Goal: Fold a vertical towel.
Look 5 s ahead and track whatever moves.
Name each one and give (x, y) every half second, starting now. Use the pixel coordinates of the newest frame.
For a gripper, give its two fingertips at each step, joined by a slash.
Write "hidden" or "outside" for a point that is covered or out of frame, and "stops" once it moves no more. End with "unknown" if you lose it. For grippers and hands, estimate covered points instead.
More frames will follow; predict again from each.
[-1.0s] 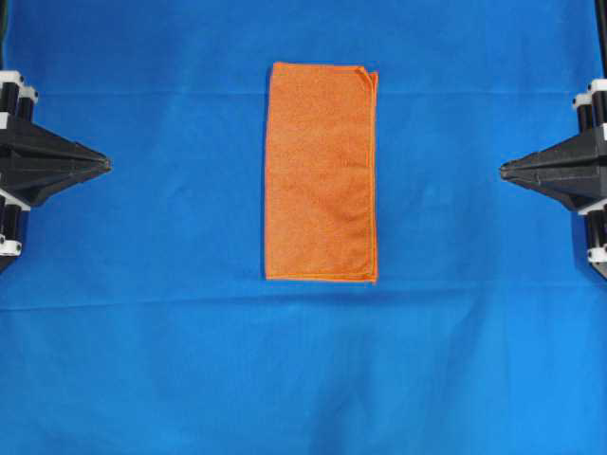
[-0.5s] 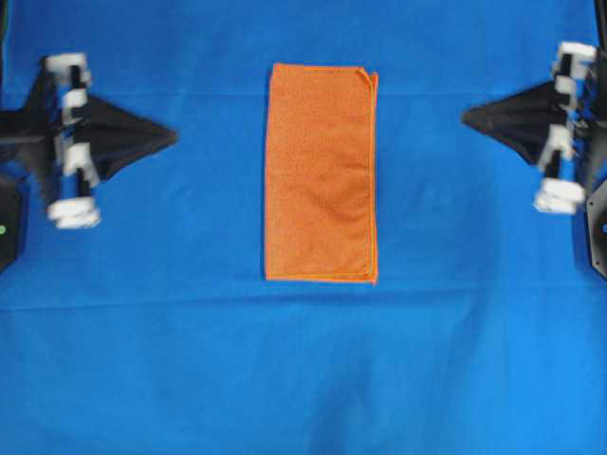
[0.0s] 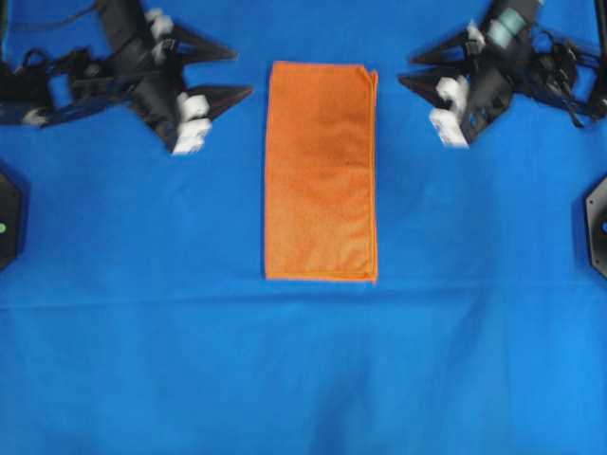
orange towel: (321, 173) (321, 173) (323, 168) (325, 163) (327, 153) (325, 146) (326, 156) (326, 194) stops
robot's left gripper: (236, 51)/(255, 96) (262, 43)/(289, 89) (270, 51)/(295, 90) (282, 68)/(286, 74) (282, 46)/(286, 53) (280, 36)/(284, 42) (277, 67)/(280, 75) (276, 160)/(278, 169) (275, 214)/(275, 222) (280, 220)/(280, 229) (279, 228)/(276, 273)
robot's right gripper: (389, 92)/(412, 50) (361, 88)/(388, 47) (354, 89)/(379, 52) (363, 79)/(371, 66) (366, 53)/(375, 39) (367, 40)/(376, 27) (375, 75)/(383, 59) (379, 167)/(383, 148) (375, 215)/(378, 198) (376, 220)/(379, 203) (376, 269)/(380, 219)

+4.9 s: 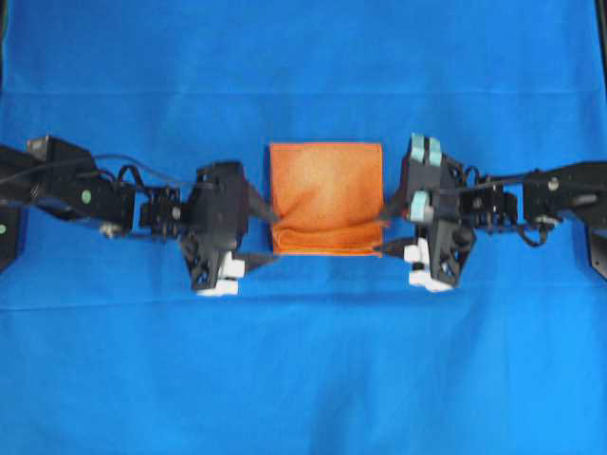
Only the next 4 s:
robot's left gripper: (279, 216)/(278, 261) (266, 248)/(257, 298) (223, 207)/(212, 268) (115, 154)/(103, 221) (51, 139)/(45, 201) (56, 146)/(52, 203) stops
robot's right gripper: (374, 260)/(379, 209) (387, 286)/(385, 231) (447, 260)/(436, 189) (536, 217)/(525, 139) (552, 195)/(551, 127) (534, 197)/(536, 135) stops

